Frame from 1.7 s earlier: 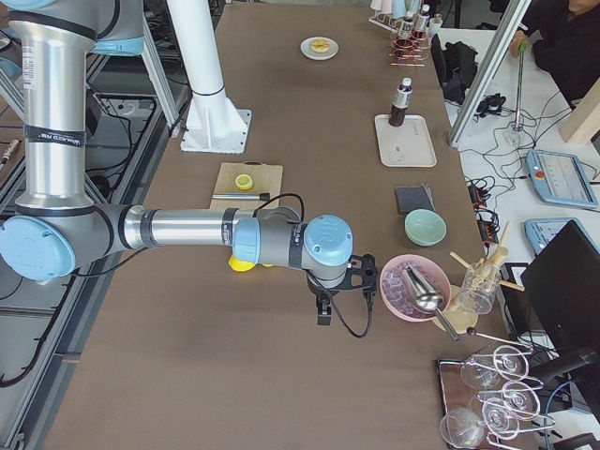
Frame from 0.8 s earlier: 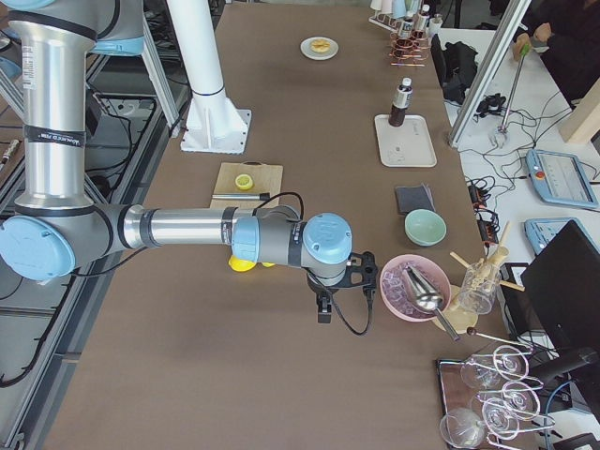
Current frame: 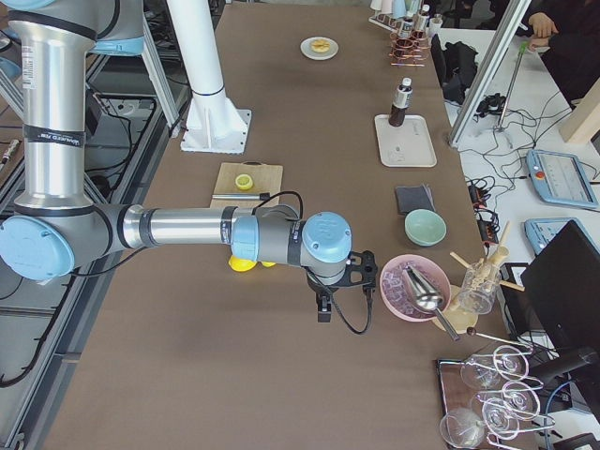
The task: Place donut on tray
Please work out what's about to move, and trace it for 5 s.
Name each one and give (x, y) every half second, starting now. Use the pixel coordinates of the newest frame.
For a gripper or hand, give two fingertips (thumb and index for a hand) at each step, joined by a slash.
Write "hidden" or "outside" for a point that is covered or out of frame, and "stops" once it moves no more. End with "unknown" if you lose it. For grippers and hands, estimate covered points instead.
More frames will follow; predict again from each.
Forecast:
hand on the left: (538, 35)/(548, 35) (539, 35)/(549, 35) (540, 36)/(551, 36) (539, 37)/(550, 38) (537, 40)/(548, 44) (533, 45)/(544, 51) (529, 51)/(540, 58) (526, 50)/(533, 58) (525, 43)/(523, 51) stops
hand on the right: (533, 41)/(530, 49) (534, 42)/(530, 49) (534, 43)/(530, 50) (535, 45)/(531, 53) (538, 52)/(535, 60) (550, 66)/(550, 73) (562, 79)/(565, 86) (567, 89)/(572, 95) (567, 95)/(572, 100) outside outside
robot's left gripper: outside outside outside outside outside outside outside outside (322, 9)/(322, 16) (315, 26)/(314, 32) (314, 30)/(313, 35)

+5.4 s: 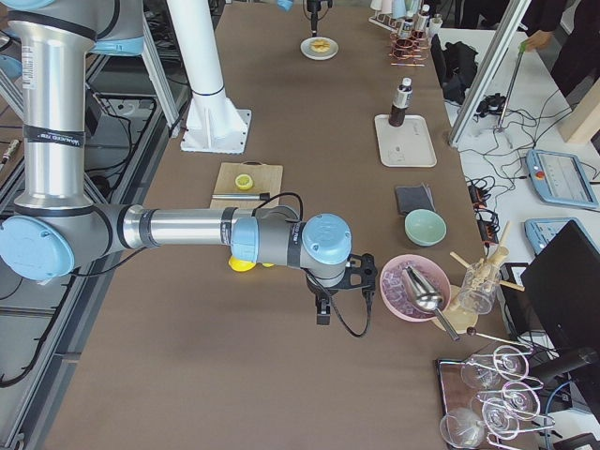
white round plate: (319, 48) (319, 48) (319, 48) (321, 44) (324, 39) (327, 34) (332, 45) (338, 57) (337, 68) (331, 77) (326, 86)
yellow glazed donut: (320, 45) (320, 45) (320, 45) (322, 41) (326, 37) (329, 33) (334, 43) (339, 55) (340, 65) (335, 74) (329, 83)
robot's left gripper: (314, 32)/(313, 37) (314, 35)/(313, 39) (314, 38)/(313, 40) (314, 41)/(314, 41) (315, 41)/(315, 41) (323, 28)/(323, 28) (331, 18)/(331, 18) (335, 38)/(336, 39) (328, 59)/(328, 59) (323, 66)/(324, 66) (318, 73)/(319, 73)
robot's right gripper: (323, 280)/(323, 315) (323, 281)/(322, 316) (322, 282)/(321, 317) (322, 282)/(321, 317) (324, 280)/(323, 315) (328, 278)/(329, 313) (333, 275)/(337, 309) (346, 257)/(351, 290) (363, 204)/(367, 235) (359, 145)/(363, 172) (354, 121)/(355, 146)

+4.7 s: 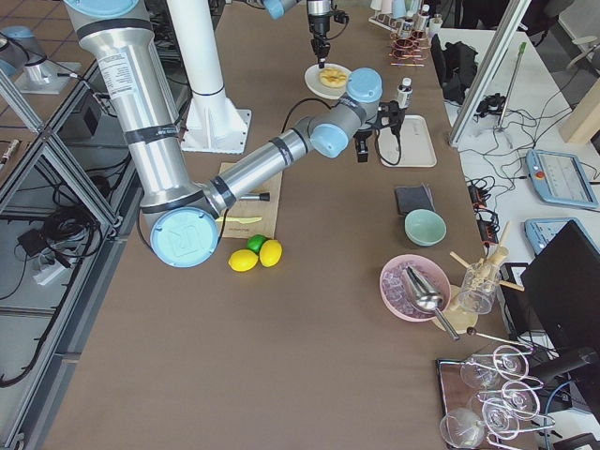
white round plate: (329, 81) (324, 90) (319, 98) (319, 99) (322, 100) (324, 100) (325, 102) (327, 103) (335, 107) (350, 114) (365, 121)
yellow glazed donut: (333, 78) (327, 87) (322, 95) hidden hidden hidden hidden hidden hidden hidden (372, 121)
robot's left gripper: (321, 69)/(322, 69) (316, 77)/(316, 77) (309, 86)/(310, 86) (309, 87)/(310, 87) (312, 86)/(312, 86) (313, 87)/(314, 88) (313, 88)/(314, 88) (312, 87)/(315, 88) (313, 79)/(323, 83) (323, 73)/(334, 75) (326, 68)/(338, 71)
robot's right gripper: (358, 133)/(361, 159) (350, 116)/(350, 141) (341, 109)/(340, 133) (333, 106)/(331, 130) (324, 107)/(322, 129) (322, 112)/(321, 125) (321, 120)/(321, 120) (322, 120)/(322, 121) (325, 126)/(324, 127) (329, 134)/(329, 135) (350, 139)/(349, 139)

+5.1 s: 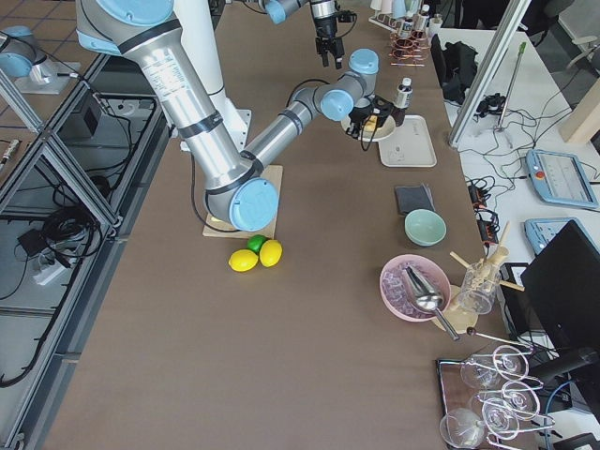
white round plate: (367, 122) (382, 128) (396, 134) (404, 141) (405, 145) stops
yellow glazed donut: (372, 121) (387, 127) (401, 133) (408, 140) (410, 145) stops
robot's left gripper: (327, 68)/(338, 70) (330, 67)/(342, 69) (332, 67)/(344, 69) (335, 68)/(347, 70) (338, 67)/(350, 69) (338, 61)/(350, 63) (340, 41)/(349, 44) (346, 14)/(349, 23) outside outside outside
robot's right gripper: (354, 138)/(354, 138) (380, 139)/(379, 140) (389, 149)/(389, 150) (393, 154)/(393, 154) (398, 150)/(393, 158) (398, 131)/(388, 148) (377, 151)/(370, 170) (362, 190)/(361, 208) (354, 234)/(361, 255) (342, 258)/(348, 286) (330, 271)/(334, 303)

